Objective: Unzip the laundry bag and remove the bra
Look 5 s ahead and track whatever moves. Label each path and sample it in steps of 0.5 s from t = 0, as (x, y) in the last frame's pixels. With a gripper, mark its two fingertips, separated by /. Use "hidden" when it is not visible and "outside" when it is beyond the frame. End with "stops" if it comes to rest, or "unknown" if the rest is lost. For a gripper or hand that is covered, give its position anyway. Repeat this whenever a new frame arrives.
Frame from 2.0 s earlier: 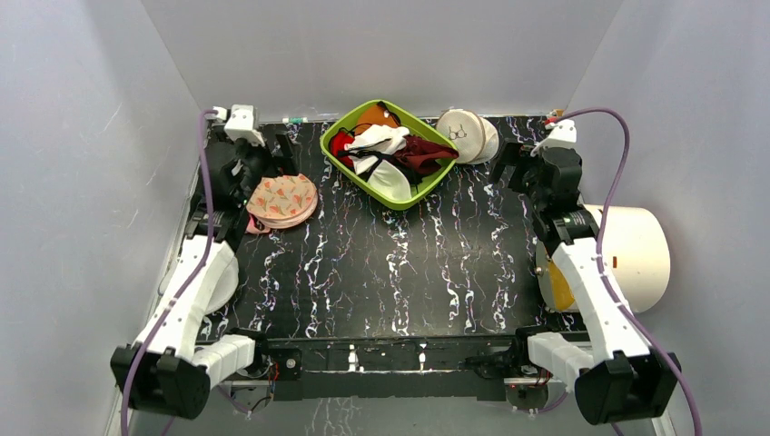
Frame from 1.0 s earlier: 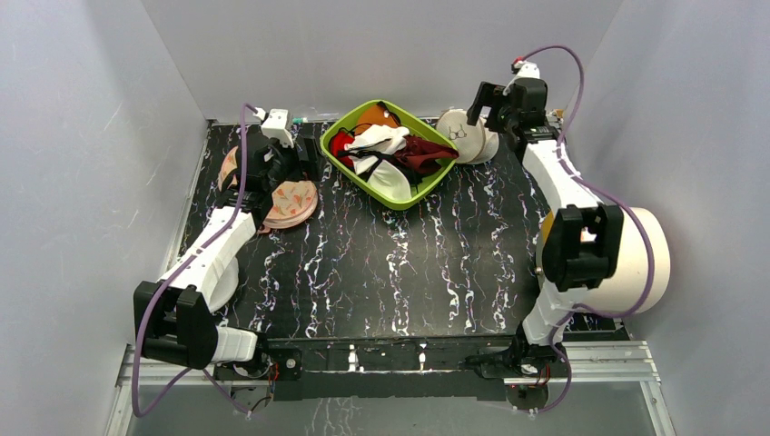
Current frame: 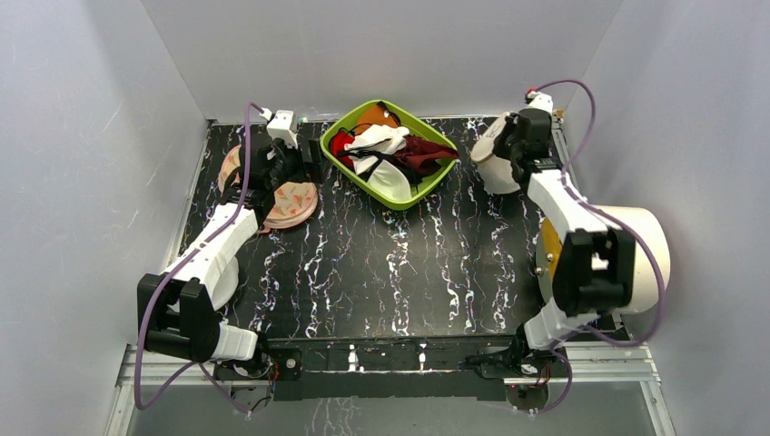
white round mesh laundry bag: (498, 157) (446, 193) (460, 244) (463, 256) (467, 252) (451, 259) (445, 270) (445, 270) (436, 266) (415, 250) (410, 260)
robot's left gripper: (300, 156)/(331, 161) (304, 158)/(334, 162) (305, 159)/(334, 163) (309, 161)/(338, 165) (313, 163)/(343, 169) (334, 170)/(359, 178) (340, 170)/(365, 181) (354, 177)/(378, 190) (364, 181)/(387, 197) (390, 233)/(395, 266) (396, 264)/(393, 288)
robot's right gripper: (498, 139)/(498, 139) (469, 167)/(471, 168) (413, 201)/(414, 201) (415, 221)/(437, 218) (459, 229)/(490, 232) (429, 237)/(454, 234) (399, 233)/(422, 225) (453, 234)/(485, 240) (451, 265)/(465, 270) (429, 236)/(430, 236) (414, 247)/(416, 247)

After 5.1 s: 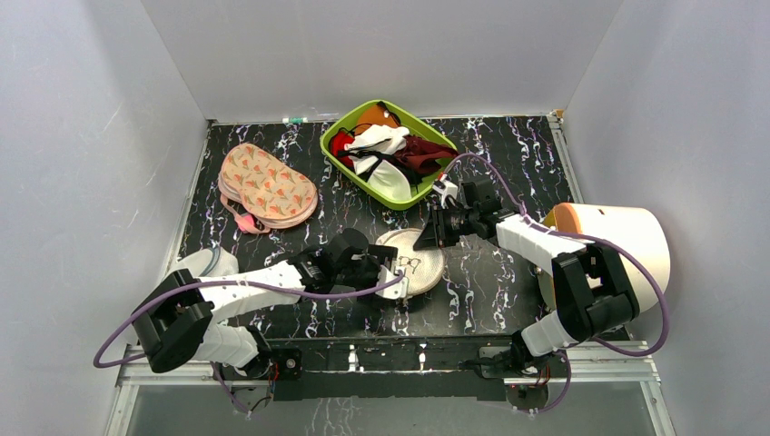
white round mesh laundry bag: (409, 261) (410, 259) (415, 251) (422, 238) (419, 238) (419, 238) (419, 238) (419, 238) (419, 240) (420, 246) (415, 250)
robot's left gripper: (396, 262)/(391, 293) (401, 272)/(400, 280) (409, 260)/(409, 260) (409, 224)/(409, 225) (412, 229)/(412, 229) (413, 230)/(413, 230) (413, 230)/(413, 230) (413, 230)/(413, 230) (413, 231)/(413, 231) (408, 231)/(408, 231) (400, 227)/(404, 235)
robot's right gripper: (414, 247)/(415, 247) (413, 245)/(416, 245) (434, 198)/(457, 196) (434, 216)/(455, 204) (419, 249)/(426, 228) (409, 239)/(413, 226) (414, 234)/(417, 226) (418, 229)/(419, 226) (421, 226)/(421, 226) (437, 220)/(437, 220) (441, 220)/(441, 220)

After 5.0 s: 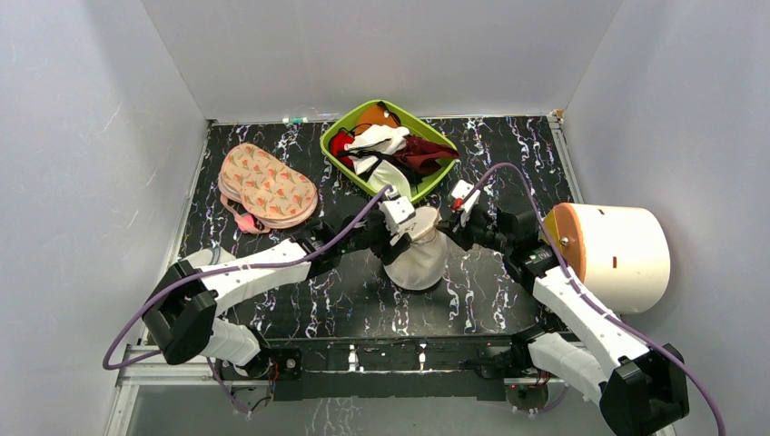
white round mesh laundry bag: (415, 251) (412, 262) (410, 264) (409, 265) (402, 265) (402, 265) (399, 265) (394, 264) (399, 262) (402, 263) (396, 258)
robot's left gripper: (396, 222)/(410, 246) (406, 229)/(432, 245) (400, 229)/(429, 242) (410, 242)/(419, 245) (404, 242)/(405, 242) (402, 240)/(402, 240) (395, 239)/(396, 239) (379, 236)/(392, 247) (404, 223)/(425, 235) (412, 231)/(413, 232) (391, 227)/(392, 228)
robot's right gripper: (436, 225)/(436, 225) (429, 226)/(429, 226) (426, 228)/(426, 228) (426, 230)/(426, 230) (426, 226)/(426, 226) (428, 221)/(428, 221) (427, 220)/(427, 220) (427, 217)/(427, 217) (422, 223)/(422, 223) (421, 223)/(421, 223) (421, 216)/(421, 216)

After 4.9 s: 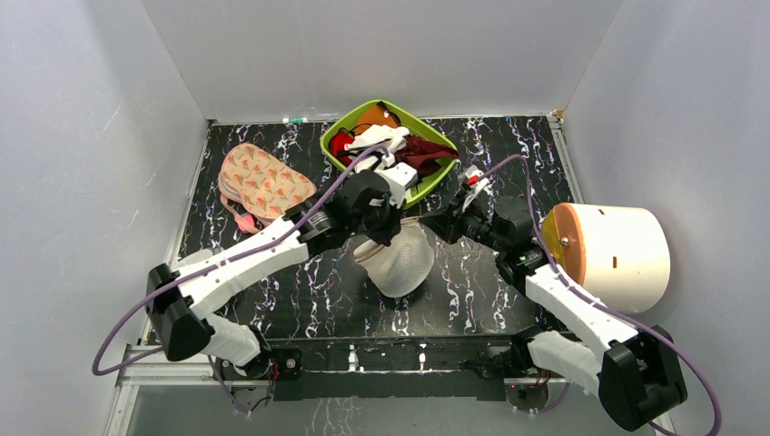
white round mesh laundry bag: (396, 258) (394, 259) (392, 262) (391, 264) (388, 259) (395, 256) (393, 261) (390, 266) (390, 268) (386, 267) (380, 256)
white bra: hidden hidden hidden hidden hidden (401, 261) (400, 267) (387, 273) (398, 274) (401, 273) (393, 267)
robot's left gripper: (398, 227)/(398, 228) (383, 234)/(384, 234) (384, 233)/(399, 247) (390, 231)/(396, 237) (392, 232)/(392, 232) (387, 222)/(387, 222) (382, 225)/(386, 230) (386, 233)/(387, 235) (378, 233)/(378, 233) (372, 227)/(372, 227) (356, 216)/(356, 216)
robot's right gripper: (422, 216)/(422, 216) (417, 215)/(417, 215) (410, 224)/(410, 224) (405, 230)/(405, 230) (405, 228)/(405, 228) (413, 218)/(413, 218) (411, 226)/(411, 226) (405, 233)/(405, 233) (403, 233)/(403, 233) (401, 231)/(409, 217) (402, 232)/(417, 215)

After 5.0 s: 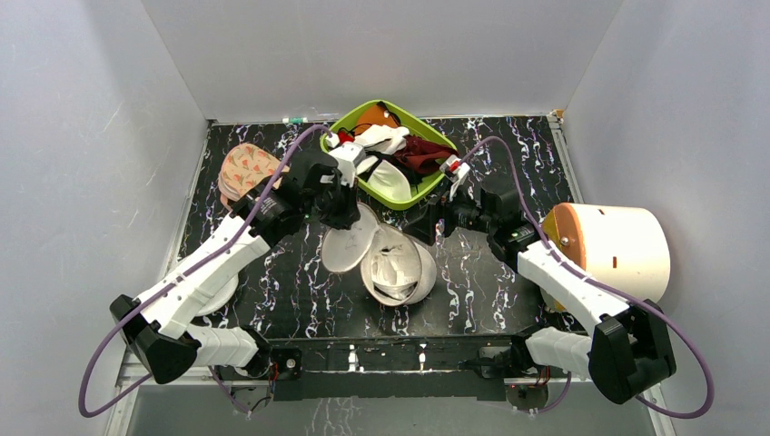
white round mesh laundry bag: (380, 257) (368, 254) (361, 257) (363, 264) (363, 266) (363, 267) (363, 270) (363, 268) (369, 271) (369, 283) (369, 283)
white bra: (393, 267) (390, 260) (384, 256) (387, 259) (387, 260) (389, 263) (389, 265) (388, 264) (391, 260) (389, 244) (380, 208)
robot's left gripper: (360, 216)/(360, 216) (345, 220)/(345, 220) (308, 227)/(330, 231) (328, 214)/(359, 224) (306, 208)/(340, 210) (299, 201)/(334, 205) (297, 207)/(331, 212) (298, 205)/(333, 211) (309, 206)/(342, 214) stops
robot's right gripper: (404, 228)/(419, 211) (394, 253)/(413, 234) (409, 246)/(431, 229) (407, 243)/(429, 223) (384, 265)/(398, 247) (391, 271)/(406, 258) (402, 267)/(404, 266) (390, 251)/(390, 251) (385, 240)/(385, 240) (380, 201)/(380, 201) (386, 141)/(386, 141)

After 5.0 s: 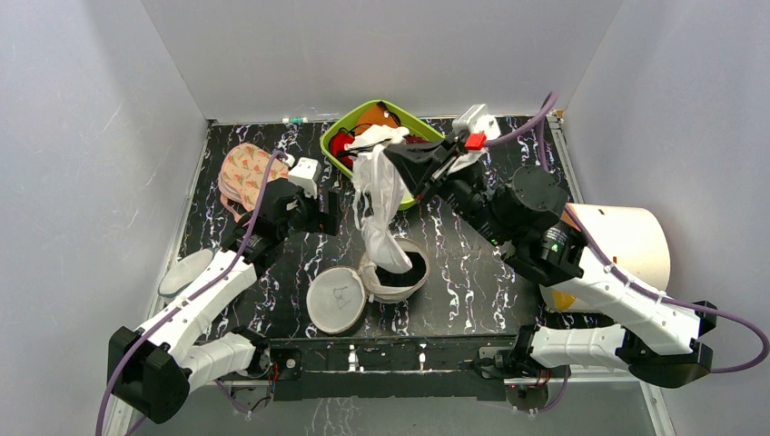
white bra: (380, 207) (372, 173) (366, 138) (395, 134) (410, 137) stops
robot's left gripper: (308, 203)/(341, 212) (282, 195)/(319, 199) (279, 196)/(316, 200) (282, 197)/(319, 201) (284, 198)/(320, 202) (285, 199)/(322, 203) (308, 205)/(340, 213) (344, 228)/(369, 238) (368, 251)/(379, 254) (377, 252)/(382, 254) (381, 256)/(383, 257)
robot's right gripper: (385, 149)/(385, 149) (358, 91)/(358, 91) (362, 43)/(362, 43) (407, 123)/(407, 123) (429, 129)/(429, 129) (415, 142)/(440, 138) (397, 208)/(421, 196) (391, 249)/(404, 242) (402, 261)/(413, 256) (412, 263)/(424, 257) (410, 253)/(421, 249)

